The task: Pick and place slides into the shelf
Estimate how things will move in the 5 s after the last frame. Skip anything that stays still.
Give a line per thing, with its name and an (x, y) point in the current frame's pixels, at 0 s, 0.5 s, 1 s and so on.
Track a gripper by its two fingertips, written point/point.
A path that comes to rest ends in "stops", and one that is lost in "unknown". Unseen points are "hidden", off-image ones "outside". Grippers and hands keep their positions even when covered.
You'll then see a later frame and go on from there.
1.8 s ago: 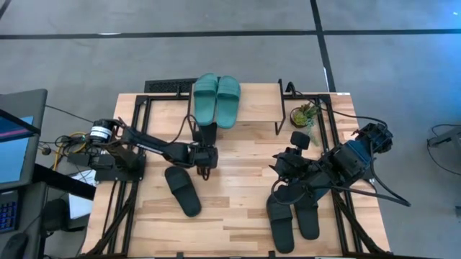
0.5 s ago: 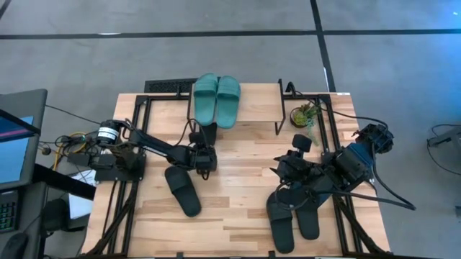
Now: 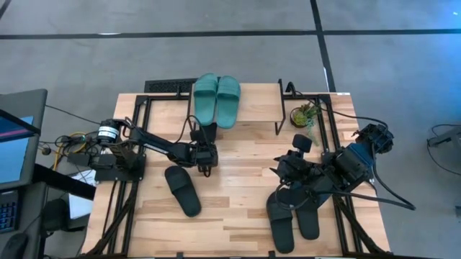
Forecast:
robot's left gripper: (209, 146)/(209, 146) (209, 144)/(209, 144) (209, 146)/(209, 146) (211, 145)/(211, 145) (205, 145)/(205, 145) (185, 171)/(185, 171) (177, 181)/(177, 181) (166, 177)/(166, 177) (159, 183)/(159, 183) (162, 190)/(163, 190) (170, 187)/(170, 188)
robot's right gripper: (271, 168)/(273, 160) (271, 168)/(273, 160) (271, 168)/(273, 161) (271, 168)/(273, 161) (271, 168)/(273, 161) (270, 166)/(272, 159) (247, 173)/(248, 166) (216, 182)/(216, 175) (206, 171)/(208, 164) (219, 175)/(219, 168) (230, 181)/(230, 173)

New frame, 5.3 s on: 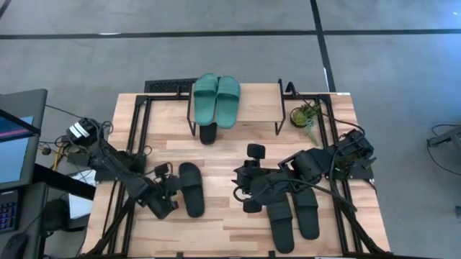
black slide sandal: (192, 189) (211, 189) (212, 189) (212, 189) (217, 191) (222, 186) stops
robot's left gripper: (180, 184)/(180, 184) (203, 178)/(203, 178) (200, 190)/(200, 190) (198, 193)/(198, 194) (207, 198)/(207, 199) (217, 185)/(217, 186) (205, 194)/(205, 195) (178, 168)/(178, 168) (161, 160)/(161, 161) (163, 158)/(162, 159) (163, 154)/(163, 155)
robot's right gripper: (232, 180)/(233, 172) (234, 182)/(235, 174) (246, 183)/(247, 176) (246, 183)/(247, 175) (247, 184)/(248, 176) (247, 183)/(248, 176) (240, 185)/(243, 178) (221, 196)/(223, 190) (219, 189)/(221, 183) (220, 186)/(221, 180) (221, 184)/(222, 179)

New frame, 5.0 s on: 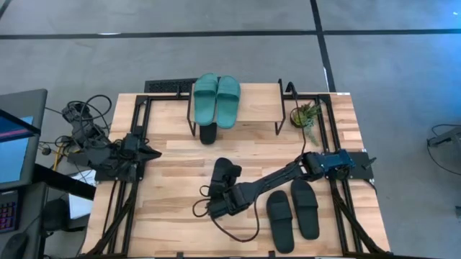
black slide sandal: (221, 186) (220, 185) (220, 183) (220, 181) (221, 175) (224, 166) (225, 161) (226, 154) (226, 149) stops
robot's left gripper: (163, 154)/(163, 155) (163, 153)/(163, 154) (163, 152)/(163, 152) (163, 150)/(163, 151) (163, 148)/(163, 149) stops
robot's right gripper: (221, 184)/(222, 179) (221, 180)/(223, 175) (222, 180)/(222, 175) (222, 174)/(222, 174) (225, 166)/(225, 166) (226, 156)/(226, 156) (226, 154)/(226, 154) (226, 145)/(226, 145) (224, 139)/(224, 139) (226, 140)/(226, 138) (225, 144)/(225, 141)

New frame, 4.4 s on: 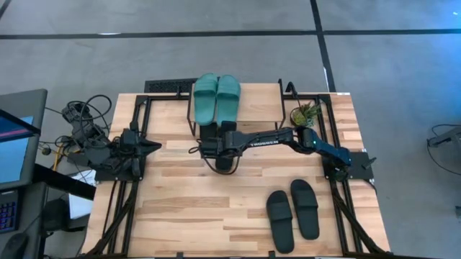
robot's right gripper: (225, 140)/(225, 138) (225, 142)/(225, 140) (224, 150)/(224, 148) (223, 174)/(223, 171) (220, 168)/(220, 167) (226, 174)/(226, 174) stops

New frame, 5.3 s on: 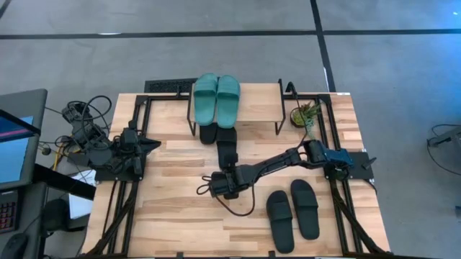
black slide sandal: (227, 146) (228, 142) (228, 136) (228, 130) (227, 124) stops
robot's left gripper: (162, 143)/(163, 144) (162, 143)/(163, 144) (162, 143)/(163, 144) (162, 143)/(162, 143) (162, 141)/(162, 142) (162, 140)/(162, 141) (162, 140)/(162, 141) (162, 140)/(162, 141) (163, 143)/(163, 144) (165, 146)/(165, 147) (182, 160)/(182, 161)
robot's right gripper: (225, 172)/(225, 172) (225, 168)/(225, 168) (225, 161)/(225, 161) (226, 155)/(226, 155) (224, 148)/(224, 148) (225, 143)/(225, 143) (224, 145)/(224, 145) (222, 158)/(222, 158) (215, 181)/(215, 181) (208, 171)/(208, 171) (228, 171)/(228, 171)

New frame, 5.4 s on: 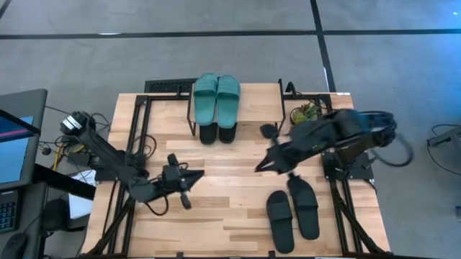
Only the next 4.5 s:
robot's right gripper: (255, 172)/(255, 172) (280, 157)/(280, 157) (278, 175)/(278, 175) (285, 200)/(285, 200) (284, 217)/(284, 217) (284, 225)/(285, 221) (286, 221)/(287, 216) (284, 221)/(285, 215) (284, 219)/(284, 213) (281, 217)/(281, 211)

